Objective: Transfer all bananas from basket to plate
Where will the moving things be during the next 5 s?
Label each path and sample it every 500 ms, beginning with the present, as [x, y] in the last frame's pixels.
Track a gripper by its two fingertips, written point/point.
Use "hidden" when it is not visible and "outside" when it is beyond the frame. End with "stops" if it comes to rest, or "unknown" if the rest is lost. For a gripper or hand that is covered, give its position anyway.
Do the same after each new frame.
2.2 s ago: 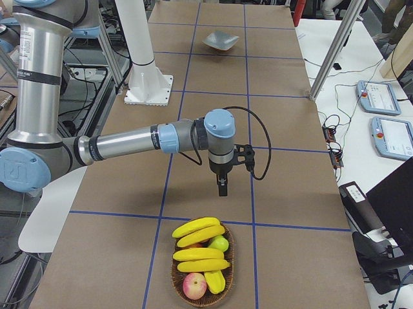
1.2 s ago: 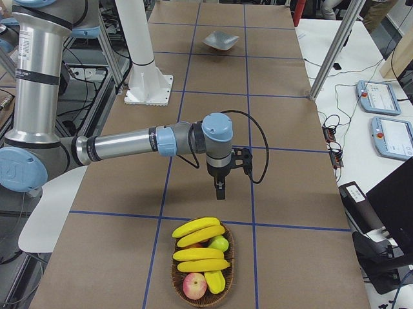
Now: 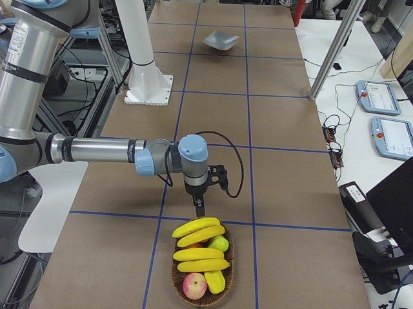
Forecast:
yellow banana: [196, 226] [196, 226] [196, 226] [196, 226] [196, 226] [196, 226] [196, 226] [197, 225] [205, 215] [214, 201] [224, 186]
robot's right gripper: [197, 194]/[201, 214] [185, 206]/[189, 225] [185, 214]/[188, 234] [184, 214]/[187, 232] [184, 216]/[187, 231] [185, 218]/[188, 232] [187, 220]/[189, 233] [189, 222]/[191, 233] [196, 216]/[199, 224] [201, 205]/[203, 213] [213, 185]/[215, 193]

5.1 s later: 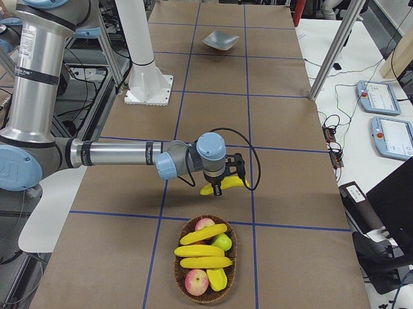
yellow banana: [225, 185] [234, 148] [235, 119] [231, 94] [227, 69] [227, 60] [227, 54] [228, 51] stops
robot's left gripper: [239, 1]/[239, 6] [246, 11]/[247, 16] [242, 33]/[243, 35] [241, 43]/[243, 44] [238, 46]/[240, 45] [234, 48]/[235, 45] [231, 50]/[232, 47] [228, 53]/[229, 49] [227, 53]/[227, 51] [226, 54]/[227, 53] [229, 54]/[230, 53]
robot's right gripper: [215, 182]/[217, 190] [227, 149]/[228, 156] [230, 108]/[229, 114] [222, 78]/[221, 84] [216, 64]/[216, 70] [216, 56]/[215, 62] [216, 50]/[215, 57] [217, 47]/[216, 53] [217, 46]/[217, 52] [218, 43]/[217, 55] [215, 51]/[213, 67]

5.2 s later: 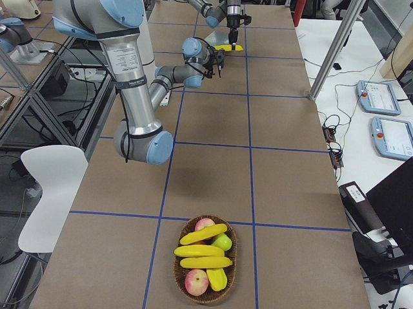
yellow banana: [228, 48] [226, 43] [223, 38] [221, 33] [222, 35] [222, 36] [222, 38] stops
robot's left gripper: [231, 52]/[232, 52] [230, 48]/[231, 49] [225, 37]/[225, 40] [224, 36]/[224, 40] [225, 38]/[225, 41] [225, 39]/[225, 42] [225, 38]/[226, 43] [227, 35]/[228, 43] [230, 32]/[231, 39] stops
robot's right gripper: [215, 58]/[214, 74] [219, 73]/[216, 89] [220, 79]/[217, 95] [220, 87]/[217, 102] [220, 88]/[217, 104] [221, 89]/[217, 104] [221, 89]/[217, 104] [222, 92]/[219, 107] [224, 108]/[220, 124] [222, 143]/[222, 160] [217, 183]/[220, 204]

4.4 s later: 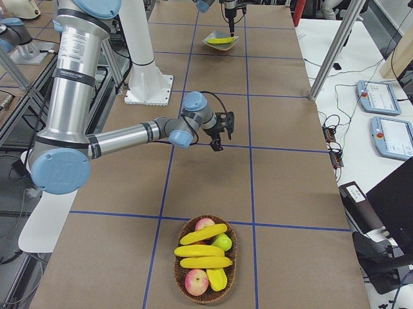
yellow banana: [203, 234] [203, 234] [203, 234] [203, 234] [204, 230] [205, 227] [213, 212] [226, 188] [235, 147] [239, 107] [233, 81]
robot's left gripper: [231, 31]/[231, 38] [231, 31]/[231, 38] [231, 31]/[231, 38] [231, 31]/[231, 38] [231, 31]/[231, 37] [231, 31]/[232, 37] [231, 31]/[232, 38] [236, 35]/[238, 40] [239, 45]/[241, 48] [237, 56]/[238, 57] [235, 60]/[234, 60]
robot's right gripper: [223, 132]/[222, 148] [219, 175]/[221, 194] [207, 206]/[212, 228] [202, 219]/[207, 240] [205, 226]/[208, 239] [207, 222]/[210, 232] [210, 213]/[213, 223] [229, 182]/[231, 192] [238, 139]/[239, 148] [238, 100]/[238, 108] [230, 76]/[230, 83]

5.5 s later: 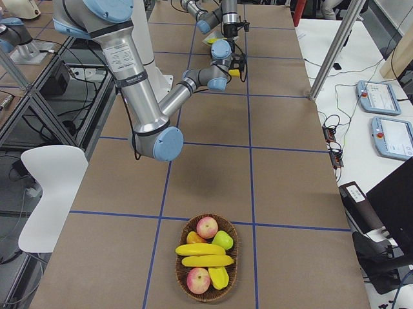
yellow banana: [228, 73] [227, 69] [227, 66] [227, 64] [227, 62] [227, 61] [228, 61] [228, 59] [229, 47] [230, 35] [228, 27]
robot's left gripper: [232, 61]/[230, 61] [229, 61]/[230, 60] [228, 61]/[231, 60] [228, 61]/[233, 60] [229, 62]/[233, 61] [229, 64]/[232, 63] [229, 64]/[231, 63] [229, 63]/[232, 63] [234, 50]/[236, 50] [235, 39]/[237, 41] [234, 26]/[234, 30]
robot's right gripper: [227, 68]/[226, 75] [228, 65]/[227, 72] [227, 62]/[227, 69] [225, 60]/[225, 67] [224, 58]/[224, 65] [224, 57]/[224, 65] [224, 55]/[224, 64] [221, 50]/[221, 67] [222, 63]/[221, 80] [225, 70]/[223, 87] [226, 72]/[224, 89]

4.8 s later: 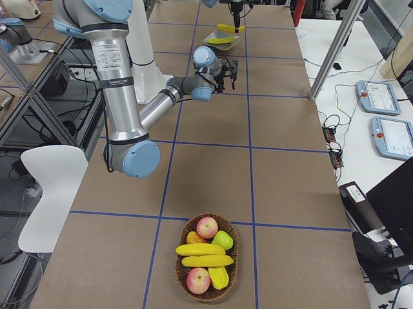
yellow banana: [230, 29] [226, 25] [224, 25] [222, 27] [221, 28] [220, 29] [220, 34] [220, 39] [219, 42] stops
robot's left gripper: [235, 31]/[236, 34] [231, 25]/[231, 29] [227, 28]/[227, 32] [225, 30]/[225, 34] [224, 31]/[224, 35] [224, 31]/[224, 35] [225, 27]/[225, 36] [226, 28]/[226, 38] [229, 29]/[229, 38] [228, 32]/[229, 39] [228, 33]/[229, 40]
robot's right gripper: [225, 71]/[224, 88] [226, 74]/[224, 90] [226, 75]/[224, 92] [226, 75]/[224, 92] [226, 75]/[224, 92] [226, 75]/[224, 92] [226, 75]/[224, 91] [226, 76]/[224, 93] [226, 94]/[224, 111] [223, 128]/[223, 145] [217, 170]/[217, 190]

